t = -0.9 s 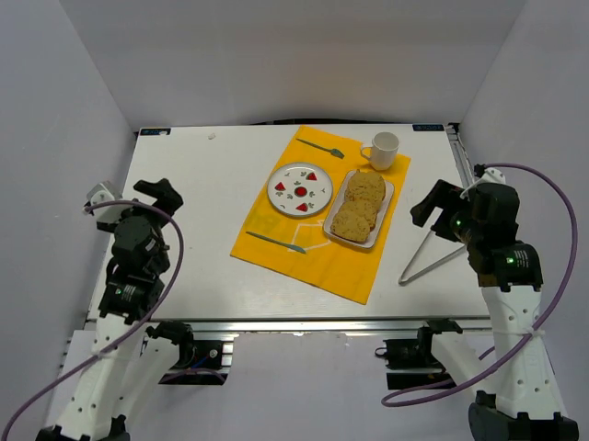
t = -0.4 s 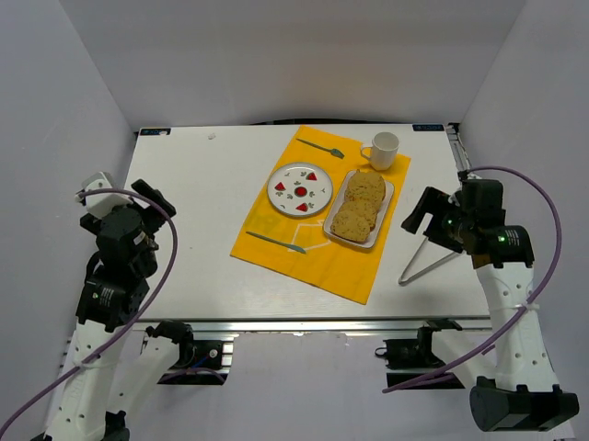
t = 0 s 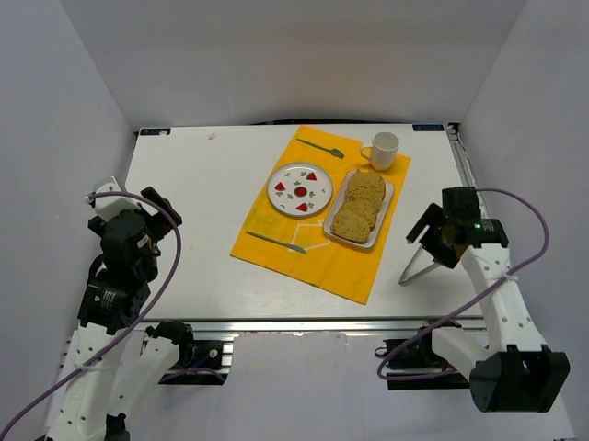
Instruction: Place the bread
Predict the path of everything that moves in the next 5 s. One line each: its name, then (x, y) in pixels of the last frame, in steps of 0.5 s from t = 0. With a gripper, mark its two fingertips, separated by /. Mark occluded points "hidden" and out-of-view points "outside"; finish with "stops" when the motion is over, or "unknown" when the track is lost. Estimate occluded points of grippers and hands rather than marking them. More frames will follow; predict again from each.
metal tongs: (435, 254) (435, 254) (433, 254) (432, 252) (444, 235) (466, 213) (379, 204) (364, 218) (370, 229) (374, 237) (373, 242)
bread slice: (351, 226) (351, 226) (351, 226) (351, 226) (351, 226) (351, 226) (351, 226) (351, 226) (350, 225) (348, 224) (339, 222)
robot's left gripper: (132, 218)/(165, 200) (133, 219)/(169, 205) (136, 219)/(172, 206) (135, 221)/(171, 208) (135, 222)/(171, 209) (141, 220)/(176, 209) (147, 217)/(182, 206) stops
robot's right gripper: (411, 241)/(435, 258) (406, 260)/(428, 280) (409, 258)/(432, 276) (412, 255)/(431, 269) (423, 247)/(436, 257) (444, 218)/(458, 229) (376, 207)/(390, 211) (358, 228)/(373, 228) (374, 248)/(390, 247) (371, 247)/(385, 247) (372, 253)/(375, 253)

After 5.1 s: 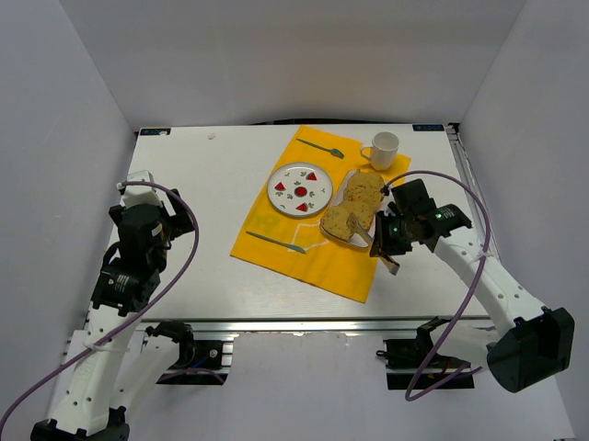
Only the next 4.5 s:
metal tongs: (373, 243) (377, 217) (342, 191) (327, 191) (329, 195) (338, 184) (465, 204) (447, 248) (440, 271) (444, 270)
bread slice: (338, 222) (337, 191) (300, 172) (290, 181) (294, 191) stops
robot's left gripper: (145, 217)/(181, 207) (146, 217)/(182, 207) (143, 209)/(179, 198) (138, 208)/(173, 195) (138, 207)/(173, 195) (140, 207)/(175, 195) (142, 203)/(178, 192) (139, 202)/(175, 192) (140, 202)/(176, 192) (145, 200)/(180, 191)
robot's right gripper: (371, 253)/(375, 253) (376, 229)/(380, 229) (341, 201)/(344, 201) (328, 202)/(331, 202) (329, 208)/(337, 209) (336, 192)/(349, 193) (445, 211)/(460, 224) (429, 260)/(442, 274) (421, 265)/(440, 287) (451, 195)/(475, 220)

